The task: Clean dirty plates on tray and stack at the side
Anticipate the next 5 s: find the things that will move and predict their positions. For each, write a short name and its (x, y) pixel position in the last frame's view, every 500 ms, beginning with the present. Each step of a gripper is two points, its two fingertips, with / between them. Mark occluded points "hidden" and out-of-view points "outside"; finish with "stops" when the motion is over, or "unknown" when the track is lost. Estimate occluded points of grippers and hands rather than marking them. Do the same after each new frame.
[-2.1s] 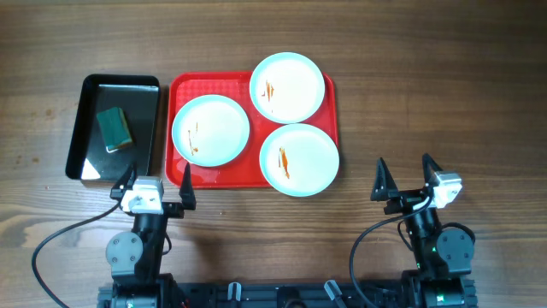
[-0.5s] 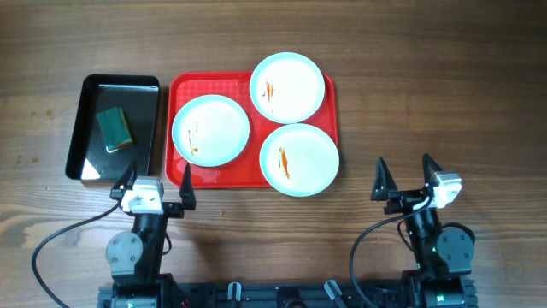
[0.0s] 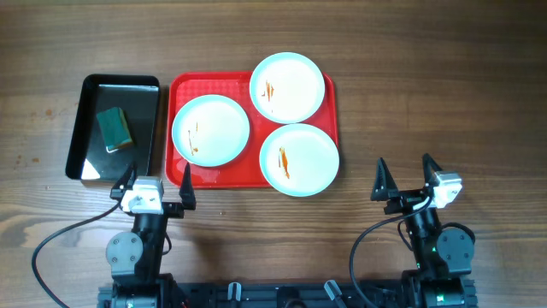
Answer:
robot's left gripper: (137, 161)/(185, 164) (137, 161)/(184, 164) (127, 157)/(177, 158) (115, 153)/(169, 154) (116, 120)/(167, 113) (122, 128)/(164, 111) (68, 136)/(105, 108) (77, 141)/(114, 114) (89, 138)/(121, 116) (105, 133)/(124, 122) (121, 123)/(121, 123)
robot's right gripper: (381, 159)/(423, 155) (384, 156)/(427, 152) (387, 150)/(434, 143) (382, 113)/(433, 100) (364, 87)/(407, 80) (302, 81)/(337, 74) (235, 117)/(256, 115) (240, 125)/(250, 125) (245, 125)/(245, 125) stops

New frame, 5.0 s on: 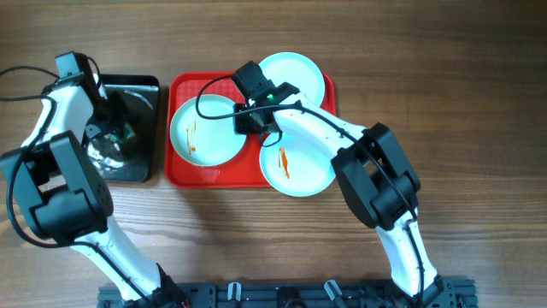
green and yellow sponge: (119, 132) (127, 115) (182, 132) (203, 155) (196, 133) (195, 131) (201, 132) (200, 121) (195, 134) (195, 122) (210, 115)
light blue plate: (209, 130) (206, 131) (207, 133) (209, 139) (208, 126) (208, 124) (210, 139) (206, 133) (210, 125) (210, 118) (213, 119)
robot's left gripper: (121, 123)/(121, 123) (129, 114)/(129, 114) (181, 130)/(181, 130) (206, 153)/(206, 153) (188, 127)/(188, 127) (190, 130)/(190, 129) (201, 128)/(202, 128) (200, 116)/(200, 116) (193, 140)/(193, 140) (186, 115)/(186, 115) (221, 115)/(221, 115)
robot's right gripper: (244, 125)/(245, 125) (241, 126)/(242, 126) (241, 126)/(242, 126) (242, 126)/(242, 126) (242, 124)/(242, 124) (239, 109)/(241, 109) (233, 112)/(236, 111) (238, 134)/(243, 135) (245, 127)/(245, 127) stops

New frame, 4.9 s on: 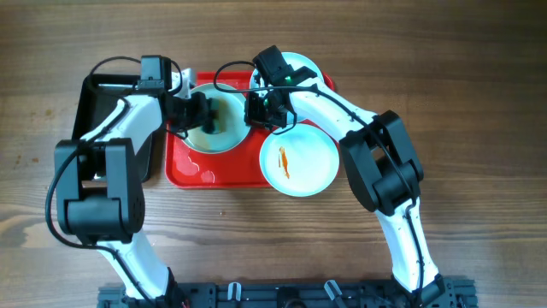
green and yellow sponge: (211, 116) (208, 110) (191, 135) (188, 143) (206, 118) (190, 127) (208, 124) (224, 128) (212, 137) hidden (185, 118)
light blue plate: (214, 118) (210, 121) (207, 135) (208, 139) (211, 121) (207, 126) (209, 124) (209, 126) (206, 125) (208, 121) (214, 119)
robot's left gripper: (212, 115)/(212, 115) (206, 107)/(206, 107) (184, 134)/(184, 134) (189, 141)/(189, 141) (208, 115)/(208, 115) (183, 124)/(183, 124) (217, 113)/(217, 113) (231, 139)/(231, 139) (194, 128)/(194, 128) (178, 112)/(178, 112) (181, 97)/(181, 97)

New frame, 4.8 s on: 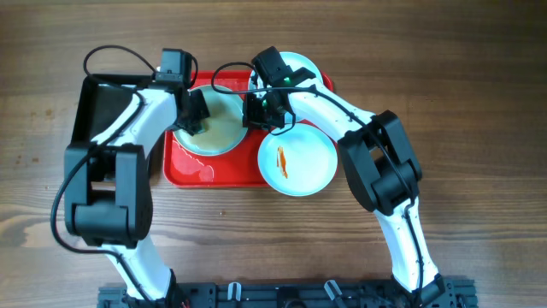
green and yellow sponge: (195, 119) (171, 116) (146, 113) (137, 112) (137, 112) (137, 112) (137, 113) (137, 113) (134, 120) (129, 134) (123, 149)
light blue plate: (210, 121) (219, 116) (227, 112) (231, 105) (231, 82) (229, 66) (271, 70) (341, 81) (382, 91) (379, 101) (376, 111)
robot's left gripper: (194, 115)/(194, 115) (137, 101)/(137, 101) (131, 103)/(131, 103) (130, 103)/(130, 103) (130, 104)/(130, 104) (130, 104)/(130, 104) (130, 104)/(130, 104) (130, 105)/(130, 105) (130, 105)/(130, 105) (120, 124)/(120, 124) (123, 138)/(123, 138)
robot's right gripper: (245, 125)/(245, 125) (236, 122)/(243, 123) (258, 122)/(258, 122) (263, 93)/(264, 93) (261, 69)/(261, 69) (255, 62)/(255, 62) (250, 78)/(250, 78) (387, 56)/(387, 56) (415, 118)/(415, 118) (404, 121)/(419, 130) (391, 83)/(411, 91)

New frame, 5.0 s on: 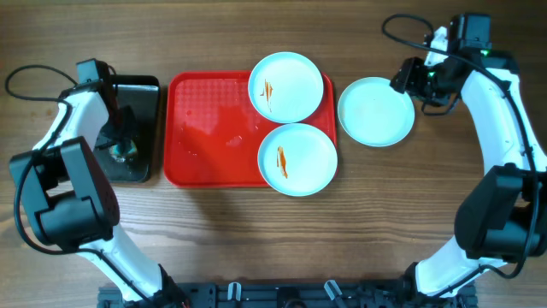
green and yellow sponge: (123, 149) (122, 140) (124, 131) (140, 120) (149, 119) stops
light blue plate: (297, 160) (297, 160) (297, 160) (297, 160) (297, 160) (287, 165) (270, 173) (264, 173) (261, 173) (236, 160) (227, 155)
robot's left gripper: (123, 138)/(123, 138) (121, 134)/(121, 134) (106, 111)/(106, 111) (142, 110)/(142, 110) (147, 110)/(147, 110) stops
robot's right gripper: (391, 83)/(411, 91) (363, 84)/(382, 89) (331, 84)/(350, 87) (318, 97)/(338, 99) (332, 157)/(347, 159) (326, 166)/(327, 166) (303, 169)/(304, 169) (267, 148)/(276, 149) (239, 150)/(247, 150) (221, 136)/(227, 136) (232, 122)/(245, 123)

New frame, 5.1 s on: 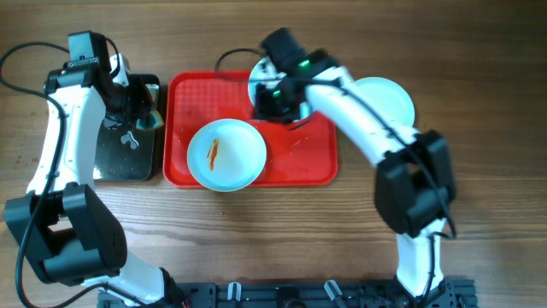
green and yellow sponge: (149, 119) (149, 119) (149, 119) (149, 119) (149, 119) (152, 114) (159, 105) (164, 101) (169, 102) (173, 104) (175, 104)
light blue plate: (227, 155) (227, 155) (238, 154) (237, 152) (234, 145) (227, 143) (217, 146) (212, 145) (214, 139) (215, 132) (215, 133)
robot's left gripper: (147, 109)/(147, 109) (147, 109)/(147, 109) (147, 109)/(147, 109) (147, 109)/(147, 109) (147, 109)/(147, 109) (155, 99)/(155, 99) (161, 95)/(161, 95) (161, 98)/(162, 98) (170, 100)/(171, 100) (173, 101)/(173, 101) (174, 103)/(174, 103)
robot's right gripper: (254, 118)/(268, 120) (264, 154)/(273, 155) (259, 161)/(262, 161) (252, 152)/(255, 152) (240, 143)/(248, 144) (268, 145)/(281, 148) (257, 147)/(257, 147) (245, 138)/(258, 138) (243, 146)/(251, 147) (248, 140)/(248, 140) (252, 135)/(252, 135)

